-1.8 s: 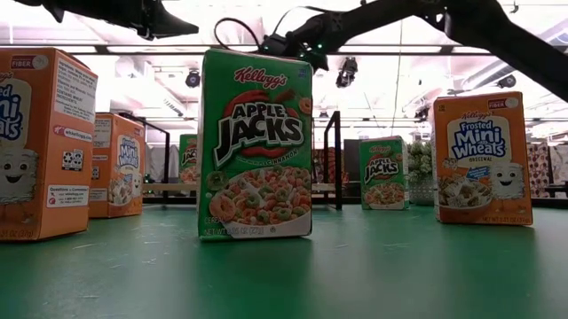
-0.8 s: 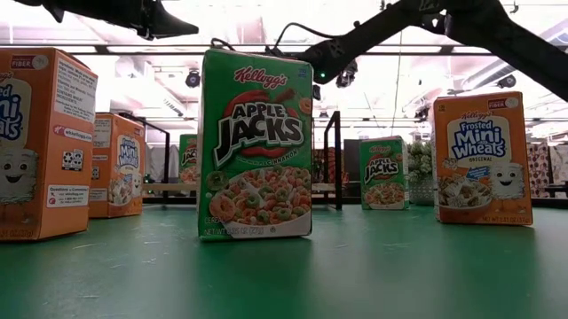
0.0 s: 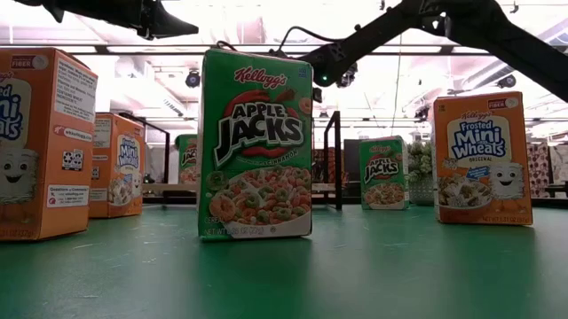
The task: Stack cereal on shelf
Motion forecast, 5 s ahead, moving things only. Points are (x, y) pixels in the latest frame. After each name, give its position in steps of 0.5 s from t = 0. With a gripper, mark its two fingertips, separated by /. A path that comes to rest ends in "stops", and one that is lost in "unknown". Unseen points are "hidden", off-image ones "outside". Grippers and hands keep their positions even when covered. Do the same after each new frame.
robot's left gripper: (198, 31)/(198, 31) (198, 31)/(198, 31) (198, 30)/(198, 30) (198, 30)/(198, 30) (198, 30)/(198, 30) (197, 32)/(197, 31) (195, 42)/(195, 42) (190, 57)/(190, 57) (178, 69)/(178, 69) (145, 78)/(145, 78) (124, 99)/(125, 99)
robot's right gripper: (245, 153)/(245, 153) (242, 150)/(242, 150) (243, 151)/(243, 151) (246, 153)/(246, 153) (242, 149)/(242, 148) (257, 115)/(257, 115) (290, 100)/(290, 101) (307, 69)/(307, 69) (312, 64)/(312, 64) (314, 69)/(314, 69) (315, 71)/(315, 71)

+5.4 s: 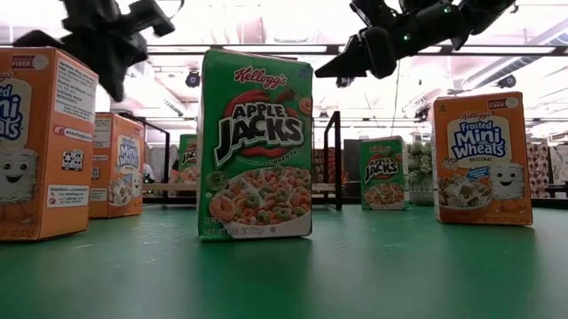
orange Mini Wheats box: (114, 165) (114, 165) (114, 165) (114, 165) (114, 165) (115, 165) (114, 165) (114, 165) (145, 139) (176, 114) hidden
robot's left gripper: (120, 100)/(120, 100) (132, 102)/(132, 102) (121, 83)/(121, 83) (106, 101)/(123, 101) (98, 127)/(129, 127) (110, 115)/(141, 112) (103, 118)/(133, 118) (97, 136)/(126, 138) (107, 137)/(124, 137) (164, 96)/(174, 92) (230, 71)/(237, 66)
robot's right gripper: (316, 74)/(316, 74) (316, 75)/(316, 75) (318, 80)/(318, 80) (319, 82)/(319, 82) (319, 82)/(319, 82) (319, 82)/(319, 82) (319, 83)/(319, 83) (319, 83)/(319, 83) (320, 86)/(320, 86) (327, 87)/(327, 87) (351, 70)/(351, 70)

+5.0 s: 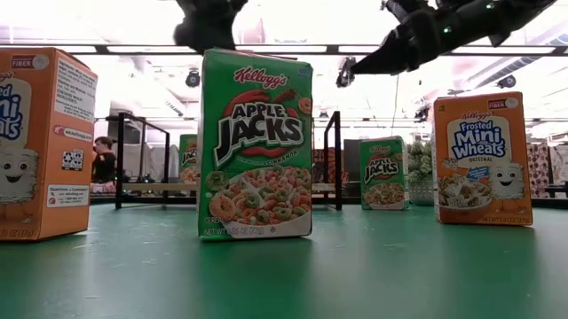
robot's left gripper: (230, 71)/(237, 66) (270, 82)/(273, 82) (283, 104)/(282, 107) (296, 113)/(294, 116) (291, 130)/(289, 132) (293, 133)/(292, 135) (294, 133)/(293, 135) (298, 130)/(297, 133) (298, 131)/(298, 133) (299, 137)/(299, 140) (299, 124)/(299, 125)
robot's right gripper: (351, 70)/(351, 70) (360, 62)/(360, 62) (361, 64)/(360, 64) (361, 65)/(361, 65) stops

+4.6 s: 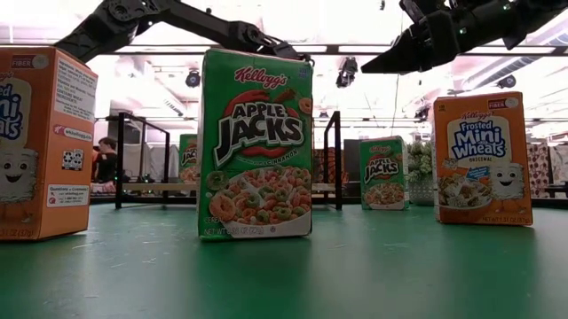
robot's left gripper: (299, 136)/(299, 138) (300, 124)/(300, 125) (303, 118)/(302, 118) (301, 134)/(301, 135) (295, 140)/(295, 140) (309, 133)/(310, 133) (308, 139)/(308, 139) (312, 156)/(313, 157) (312, 156)/(312, 157) (306, 142)/(306, 142) (263, 93)/(263, 91)

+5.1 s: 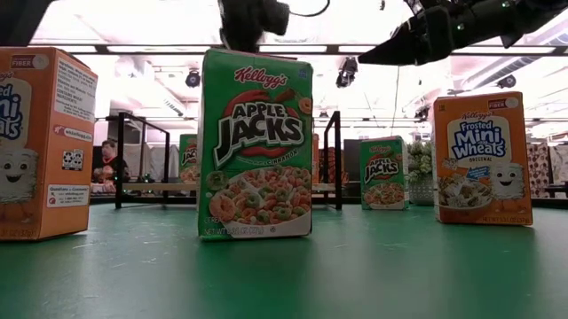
orange Mini Wheats box: (27, 144) (27, 144) (27, 144) (27, 144) (27, 144) (31, 144) (38, 120) (153, 82) hidden hidden hidden
robot's left gripper: (248, 84)/(248, 82) (183, 45)/(180, 40) (60, 51)/(37, 32) (49, 54)/(0, 18) (48, 79)/outside (52, 103)/(6, 84) (51, 80)/(21, 64) (166, 57)/(152, 46) (255, 80)/(251, 77) (278, 98)/(280, 96) (279, 125)/(281, 124)
robot's right gripper: (359, 59)/(358, 59) (356, 50)/(356, 50) (355, 47)/(355, 47) (355, 47)/(355, 47) (355, 48)/(355, 48) stops

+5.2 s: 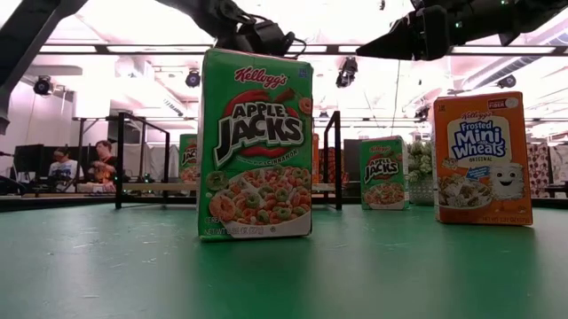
robot's left gripper: (281, 130)/(283, 129) (283, 134)/(285, 133) (285, 133)/(287, 132) (288, 126)/(292, 124) (289, 104)/(290, 101) (273, 102)/(274, 102) (272, 127)/(273, 127) (276, 136)/(276, 136) (283, 131)/(283, 131) (279, 137)/(279, 137) (283, 136)/(283, 136)

